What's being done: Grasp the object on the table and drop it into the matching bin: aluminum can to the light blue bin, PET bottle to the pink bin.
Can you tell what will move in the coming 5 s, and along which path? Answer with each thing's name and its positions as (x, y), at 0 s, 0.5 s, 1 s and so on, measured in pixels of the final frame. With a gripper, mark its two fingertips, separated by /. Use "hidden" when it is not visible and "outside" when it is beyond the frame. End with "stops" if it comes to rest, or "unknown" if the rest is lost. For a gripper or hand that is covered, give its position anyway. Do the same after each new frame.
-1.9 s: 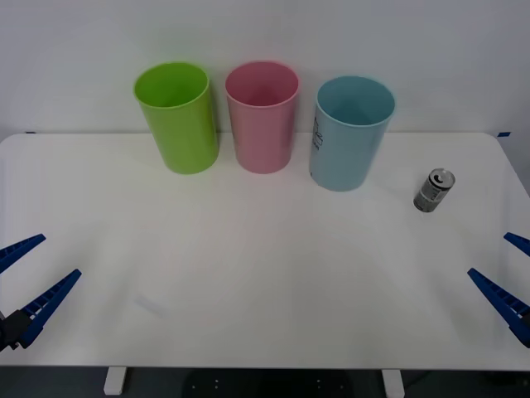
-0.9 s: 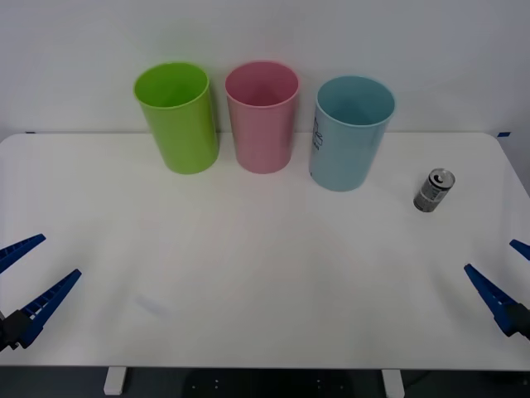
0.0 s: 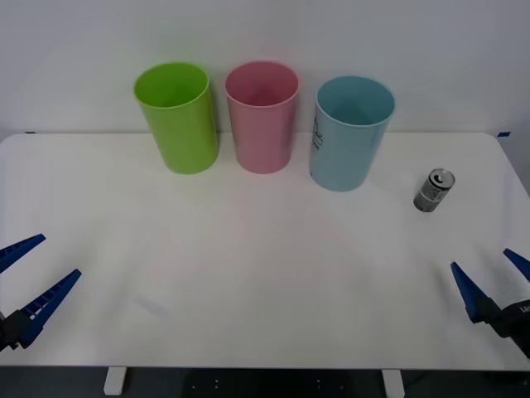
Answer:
silver aluminum can: (434, 190) (434, 190) (434, 190) (434, 190) (434, 190) (434, 190) (434, 190) (432, 190) (430, 190) (432, 183) (435, 174)
robot's right gripper: (457, 265)/(505, 253) (444, 248)/(492, 241) (433, 235)/(478, 230) (424, 222)/(469, 218) (413, 207)/(456, 204) (409, 195)/(453, 193) (405, 189)/(449, 187) (410, 188)/(443, 186) (424, 186)/(426, 186) (425, 182)/(427, 182) (428, 169)/(430, 169)

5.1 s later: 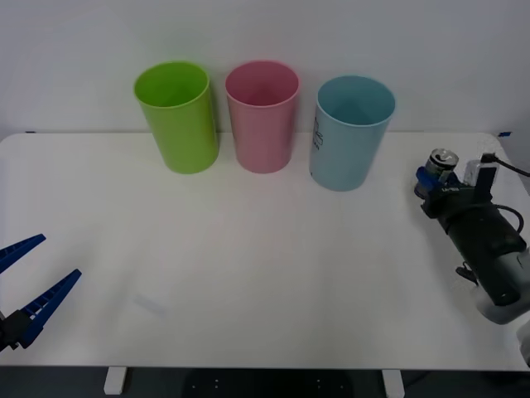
silver aluminum can: (436, 173) (439, 141) (436, 106) (432, 69) (398, 50) (375, 52) (353, 106) hidden hidden hidden hidden
robot's right gripper: (428, 167)/(430, 167) (427, 136)/(429, 136) (439, 90)/(441, 90) (425, 55)/(427, 55) (385, 42)/(387, 42) (360, 45)/(362, 45) (347, 50)/(369, 44) (339, 54)/(380, 41) (357, 75)/(399, 60) (390, 132)/(430, 109) (425, 187)/(465, 155)

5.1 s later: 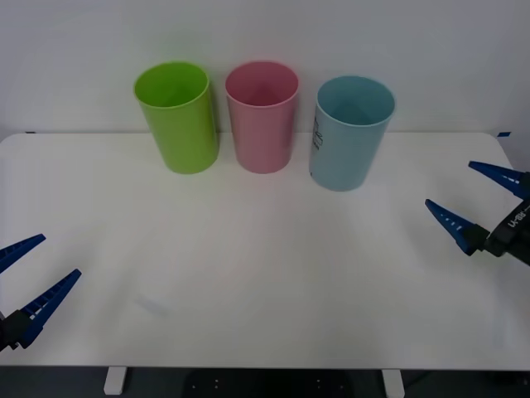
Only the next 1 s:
robot's right gripper: (431, 202)/(470, 167) (446, 244)/(479, 203) (445, 274)/(472, 230)

